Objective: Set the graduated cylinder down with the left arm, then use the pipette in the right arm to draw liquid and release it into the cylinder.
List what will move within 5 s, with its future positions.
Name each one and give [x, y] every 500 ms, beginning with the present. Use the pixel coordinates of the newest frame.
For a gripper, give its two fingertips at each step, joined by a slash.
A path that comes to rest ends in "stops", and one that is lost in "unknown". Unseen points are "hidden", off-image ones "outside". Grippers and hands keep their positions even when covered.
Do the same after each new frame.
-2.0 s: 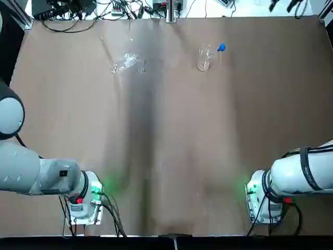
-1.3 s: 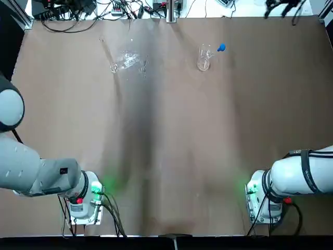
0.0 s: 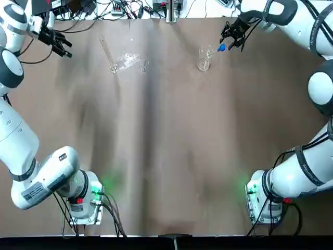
clear glass graduated cylinder: [108, 55] [108, 55] [108, 55] [108, 55] [108, 55] [108, 55] [108, 55] [108, 55] [108, 55] [109, 54] [123, 51]
left gripper: [71, 45]/[71, 56] [86, 49]/[85, 63] [94, 50]/[93, 65] [101, 50]/[100, 66] [108, 51]/[107, 67] [110, 53]/[110, 65] [113, 54]/[113, 63] [113, 55]/[113, 62] [113, 55]/[113, 62] [114, 54]/[114, 61] [127, 51]/[127, 58]

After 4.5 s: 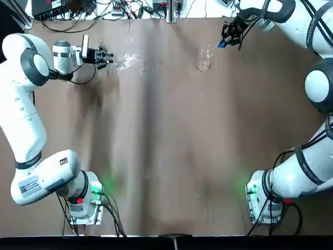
clear glass graduated cylinder: [108, 54] [122, 51] [136, 48] [150, 47] [164, 52] [171, 56] [171, 59] [171, 62] stops
glass pipette with blue bulb: [213, 52] [214, 49] [215, 46] [216, 43] [219, 38] [220, 33] [217, 30] [214, 27] [208, 27] [203, 28] [198, 27]
left gripper: [113, 55]/[113, 61] [126, 52]/[126, 58] [140, 48]/[139, 55] [155, 47]/[154, 54] [168, 52]/[168, 59] [174, 56]/[174, 63] [173, 55]/[173, 66] [171, 54]/[171, 68] [164, 48]/[164, 63] [147, 43]/[147, 55] outside
right gripper: [221, 42]/[225, 46] [222, 40]/[226, 44] [223, 37]/[227, 42] [224, 34]/[229, 39] [227, 28]/[232, 32] [228, 22]/[233, 26] [226, 18]/[230, 22] [224, 14]/[228, 18] [218, 13]/[223, 18] [211, 15]/[215, 21] [205, 15]/[209, 21]

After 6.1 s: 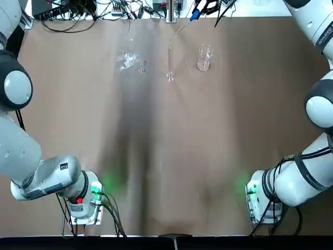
glass pipette with blue bulb: [185, 26] [185, 28] [186, 30] [184, 33] [184, 33] [184, 33] [184, 33] [184, 34] stops
right gripper: [193, 12]/[198, 18] [194, 15]/[198, 20] [194, 17]/[199, 23] [192, 20]/[197, 26] [191, 21]/[196, 26] [191, 20]/[197, 26] [191, 20]/[197, 26] [191, 21]/[196, 27] stops

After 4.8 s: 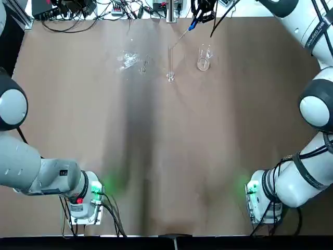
glass pipette with blue bulb: [183, 35] [183, 35] [183, 35] [184, 34] [186, 32] [194, 30] [206, 23] [215, 22] [213, 32] [211, 43] [209, 50]
right gripper: [193, 23]/[195, 26] [193, 23]/[195, 26] [193, 22]/[195, 26] [194, 21]/[196, 25] [194, 20]/[197, 23] [199, 17]/[201, 20] [210, 12]/[212, 14] [220, 11]/[222, 13] [217, 21]/[220, 22] [214, 30]/[217, 32] [212, 37]/[215, 38]

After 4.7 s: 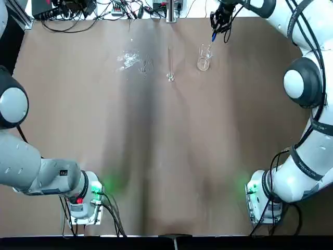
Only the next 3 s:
glass pipette with blue bulb: [210, 48] [209, 51] [210, 52] [211, 52] [212, 53] stops
right gripper: [213, 34]/[216, 36] [211, 38]/[215, 39] [209, 38]/[217, 40] [206, 35]/[219, 41] [208, 30]/[222, 37] [219, 21]/[233, 28] [228, 17]/[243, 23]

